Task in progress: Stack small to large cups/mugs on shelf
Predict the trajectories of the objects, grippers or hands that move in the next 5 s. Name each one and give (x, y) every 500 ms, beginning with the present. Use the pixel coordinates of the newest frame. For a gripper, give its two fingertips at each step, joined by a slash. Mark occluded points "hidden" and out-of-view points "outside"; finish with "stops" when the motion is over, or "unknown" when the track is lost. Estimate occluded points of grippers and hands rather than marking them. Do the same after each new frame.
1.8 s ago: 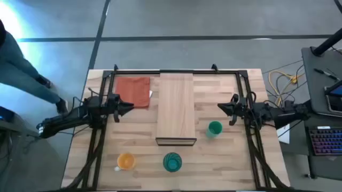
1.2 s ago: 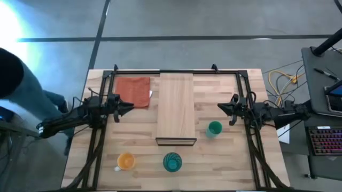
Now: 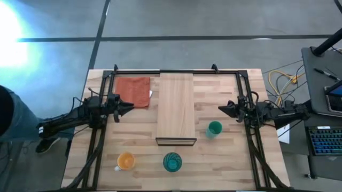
robot's left gripper: (134, 106)/(134, 108) (134, 103)/(134, 105) (131, 95)/(132, 97) (131, 94)/(132, 96) (118, 82)/(117, 84) (125, 101)/(125, 103) (130, 109)/(129, 112) (125, 136)/(126, 139) (125, 152)/(127, 156) (123, 153)/(124, 160) (125, 155)/(126, 159)
robot's right gripper: (218, 108)/(218, 108) (227, 88)/(227, 88) (225, 77)/(225, 77) (230, 92)/(232, 91) (226, 93)/(230, 91) (226, 92)/(231, 90) (225, 92)/(230, 90) (227, 90)/(231, 88) stops

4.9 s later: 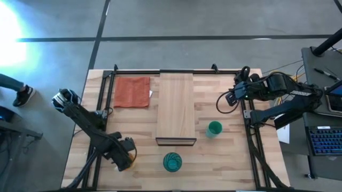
orange mug with white handle: (126, 161) (128, 155) (137, 123) (151, 91) (168, 78) (172, 78) (172, 79) stops
robot's left gripper: (125, 155)/(127, 160) (129, 152)/(129, 152) (133, 115)/(133, 115) (154, 74)/(154, 74) (168, 70)/(168, 70) (173, 69)/(173, 69) (173, 71)/(173, 71) (174, 74)/(174, 75) (175, 73)/(175, 74) (175, 70)/(175, 72) (167, 57)/(169, 63)
robot's right gripper: (229, 89)/(233, 87) (229, 89)/(233, 86) (229, 89)/(233, 86) (227, 89)/(231, 87) (215, 90)/(219, 89) (194, 87)/(195, 87) (182, 82)/(182, 82) (184, 82)/(184, 82) (186, 85)/(187, 85) (185, 85)/(188, 84) (187, 81)/(190, 80)

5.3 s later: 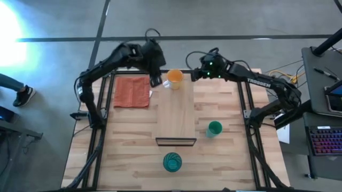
robot's left gripper: (161, 71)/(162, 75) (165, 88)/(165, 88) (169, 90)/(169, 90) (167, 86)/(167, 86) (169, 84)/(169, 84) (170, 82)/(170, 82) (170, 81)/(170, 81) (169, 80)/(169, 80) (166, 82)/(166, 82) (161, 83)/(162, 83) (157, 85)/(158, 89)
robot's right gripper: (190, 72)/(192, 71) (188, 68)/(188, 68) (179, 63)/(179, 63) (178, 71)/(178, 71) (181, 73)/(181, 73) (186, 71)/(186, 71) (185, 73)/(185, 73) (187, 75)/(187, 75) (189, 74)/(189, 74) (209, 87)/(211, 86) (222, 114)/(226, 112)

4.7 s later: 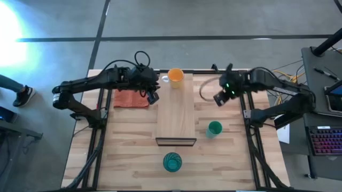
green plastic cup: (214, 130) (214, 130) (214, 130) (215, 126) (216, 123) (199, 112) (178, 99) (175, 100) (175, 99) stops
robot's left gripper: (159, 83)/(160, 86) (155, 84)/(157, 88) (154, 85)/(156, 89) (153, 85)/(155, 89) (150, 86)/(151, 90) (147, 87)/(149, 90) (153, 91)/(155, 94) (162, 94)/(164, 98) (168, 97)/(170, 101) (161, 94)/(163, 97) (149, 96)/(151, 100)
robot's right gripper: (218, 98)/(222, 96) (222, 119)/(226, 118) (217, 125)/(221, 124) (219, 127)/(221, 127) (221, 120)/(221, 120) (209, 103)/(209, 103) (186, 93)/(186, 93) (181, 93)/(182, 92) (178, 90)/(179, 89) (184, 83)/(184, 83) (196, 103)/(196, 103)

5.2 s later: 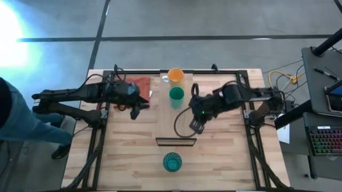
large translucent teal tumbler: (172, 162) (172, 162) (172, 162) (172, 162) (174, 166) (178, 145) (181, 124) (178, 120) (176, 119) stops
robot's left gripper: (149, 101)/(150, 105) (143, 113)/(143, 116) (142, 130)/(142, 134) (142, 138)/(142, 141) (142, 138)/(142, 142) (142, 136)/(142, 139) (148, 121)/(148, 125) (163, 119)/(164, 123) stops
robot's right gripper: (194, 119)/(195, 118) (192, 138)/(193, 137) (187, 155)/(191, 152) (178, 163)/(182, 160) (179, 161)/(180, 160) (188, 137)/(188, 137) (189, 117)/(189, 117) (186, 113)/(186, 113) (182, 113)/(184, 112) (181, 110)/(184, 108) (182, 104)/(186, 101)

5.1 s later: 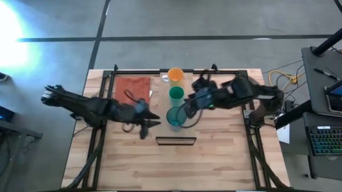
robot's left gripper: (161, 118)/(162, 123) (134, 104)/(132, 107) (128, 116)/(124, 120) (116, 104)/(113, 108) (127, 110)/(125, 113) (130, 105)/(130, 108) (134, 102)/(133, 105) (133, 99)/(134, 101) stops
robot's right gripper: (185, 100)/(188, 97) (203, 95)/(205, 91) (189, 116)/(190, 111) (212, 109)/(210, 105) (220, 112)/(218, 109) (225, 107)/(224, 104) (222, 107)/(221, 104) (217, 110)/(217, 107) (217, 105)/(217, 102) stops

